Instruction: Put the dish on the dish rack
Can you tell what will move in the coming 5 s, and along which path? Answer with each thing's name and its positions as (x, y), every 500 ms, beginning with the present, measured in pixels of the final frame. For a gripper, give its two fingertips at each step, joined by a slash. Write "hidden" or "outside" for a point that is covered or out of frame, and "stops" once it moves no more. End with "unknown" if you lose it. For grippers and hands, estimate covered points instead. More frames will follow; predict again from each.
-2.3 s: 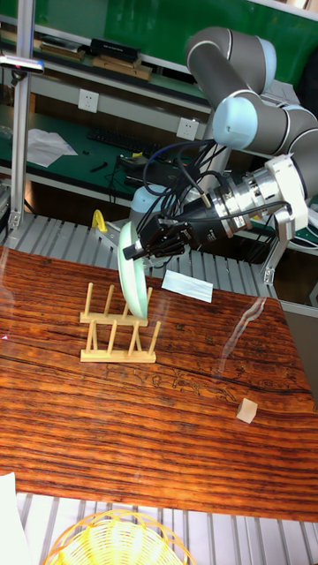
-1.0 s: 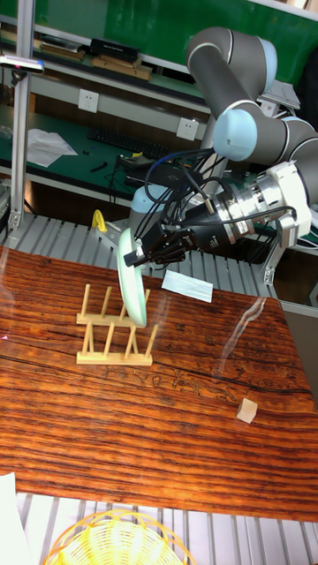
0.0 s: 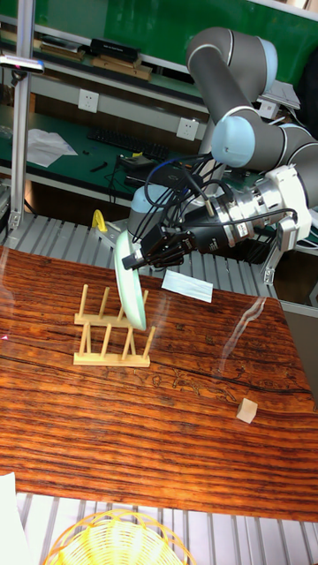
pale green dish: (130, 280) (128, 279) (127, 279) (127, 281) (126, 281) (123, 279) (123, 279) (123, 278) (123, 280) (123, 283) (121, 280)
wooden dish rack: (113, 333) (110, 333) (108, 333) (108, 333) (107, 332) (103, 329) stops
black two-finger gripper: (124, 264)/(126, 265) (123, 262)/(125, 264) (122, 262)/(125, 264) (122, 266)/(124, 268) (121, 267)/(124, 269) (120, 264)/(123, 266) (120, 264)/(122, 266) (120, 263)/(122, 265) (120, 266)/(123, 268) (121, 269)/(124, 271) (121, 266)/(123, 268)

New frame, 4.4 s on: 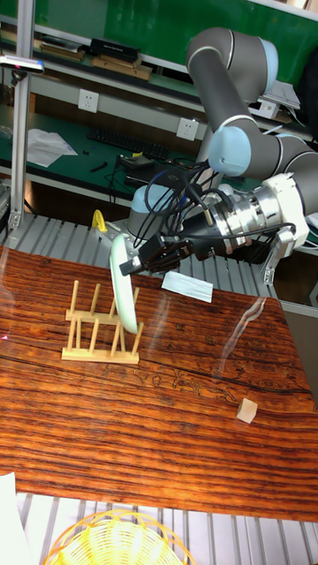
pale green dish: (123, 284) (122, 280) (120, 277) (119, 274) (121, 279) (124, 284) (126, 288) (125, 288) (125, 288) (125, 288) (125, 284)
black two-finger gripper: (121, 270)/(124, 272) (121, 267)/(123, 269) (120, 264)/(123, 266) (120, 261)/(122, 263) (122, 266)/(124, 268) (124, 272)/(126, 274) (126, 277)/(128, 278) (125, 277)/(127, 278) (125, 278)/(127, 279) (125, 277)/(127, 278) (126, 273)/(128, 274)

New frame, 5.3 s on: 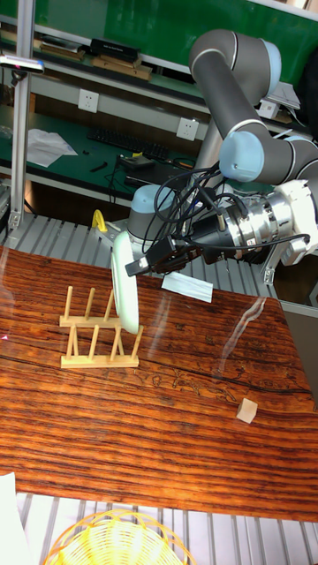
pale green dish: (125, 282) (124, 278) (124, 276) (123, 276) (122, 274) (121, 272) (121, 270) (121, 270) (122, 274) (124, 281) (125, 288)
black two-finger gripper: (127, 271)/(129, 272) (127, 265)/(128, 267) (127, 263)/(128, 265) (126, 262)/(128, 264) (126, 261)/(127, 263) (125, 259)/(127, 261) (125, 258)/(126, 260) (125, 257)/(126, 259) (126, 260)/(127, 262) (127, 268)/(129, 270) (128, 275)/(129, 277)

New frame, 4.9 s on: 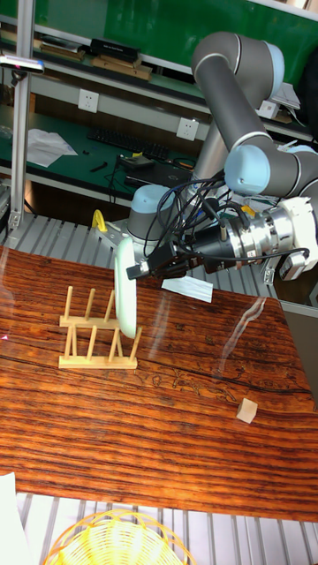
pale green dish: (125, 287) (124, 292) (122, 296) (123, 297) (124, 297) (125, 298) (125, 299) (126, 299) (126, 302) (126, 308) (126, 314)
black two-finger gripper: (128, 274)/(130, 276) (126, 279)/(128, 281) (125, 284)/(126, 285) (125, 285)/(127, 286) (127, 284)/(128, 286) (128, 284)/(130, 285) (129, 282)/(131, 284) (130, 281)/(132, 282) (131, 280)/(133, 282) (132, 282)/(134, 283) (134, 284)/(136, 285)

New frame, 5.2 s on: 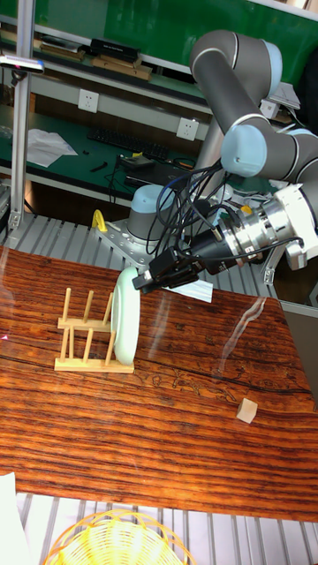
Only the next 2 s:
black two-finger gripper: (134, 284)/(137, 285) (161, 275)/(164, 276) (188, 265)/(190, 266) (206, 265)/(208, 266) (217, 272)/(220, 273)

